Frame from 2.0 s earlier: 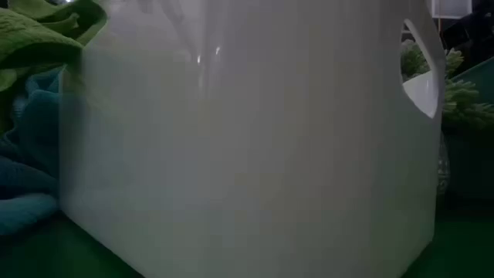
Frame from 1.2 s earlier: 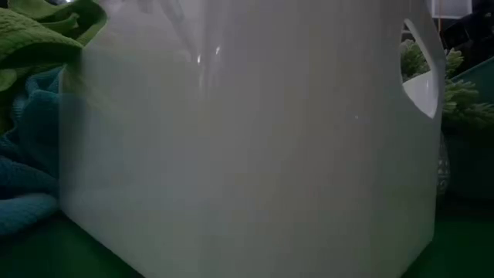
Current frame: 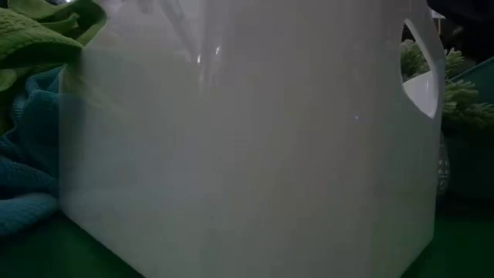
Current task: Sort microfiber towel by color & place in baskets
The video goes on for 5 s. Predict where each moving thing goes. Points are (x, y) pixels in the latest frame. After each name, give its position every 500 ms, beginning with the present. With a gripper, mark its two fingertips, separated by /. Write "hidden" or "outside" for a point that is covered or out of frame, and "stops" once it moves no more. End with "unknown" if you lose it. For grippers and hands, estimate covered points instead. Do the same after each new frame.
green microfiber towel: hidden hidden hidden hidden hidden hidden hidden (409, 42) (409, 31) (434, 23) (480, 4)

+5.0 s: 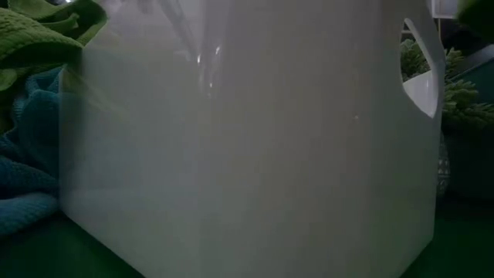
green microfiber towel: (480, 4) (480, 46) (488, 44) hidden hidden hidden hidden hidden hidden hidden hidden

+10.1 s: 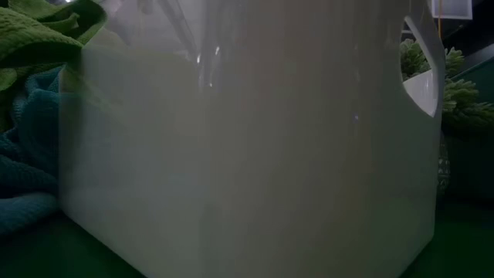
green microfiber towel: (54, 42) (54, 42) (54, 42) (56, 44) (56, 54) (55, 53) (53, 50) stops
black robot gripper: outside outside outside outside (19, 37)/(46, 37) (37, 41)/(62, 41) (59, 46)/(81, 46) (78, 51)/(98, 51) (82, 55)/(103, 55) (86, 59)/(109, 59) (91, 60)/(114, 60)

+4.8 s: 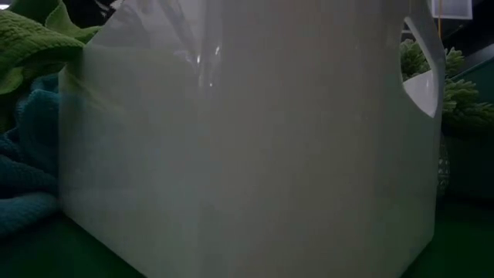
black robot gripper: (89, 62)/(112, 62) (93, 58)/(116, 58) (92, 57)/(115, 57) (89, 54)/(112, 54) outside outside outside outside outside (50, 50)/(100, 50) (58, 30)/(85, 30)

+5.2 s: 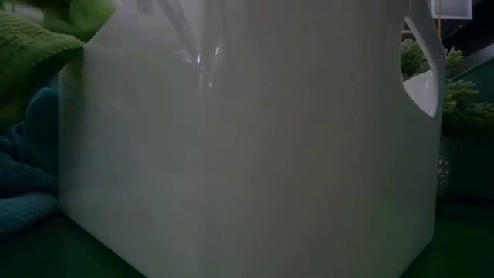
green microfiber towel: (62, 45) (62, 31) (66, 16) hidden hidden hidden hidden (436, 2) (453, 9) hidden hidden

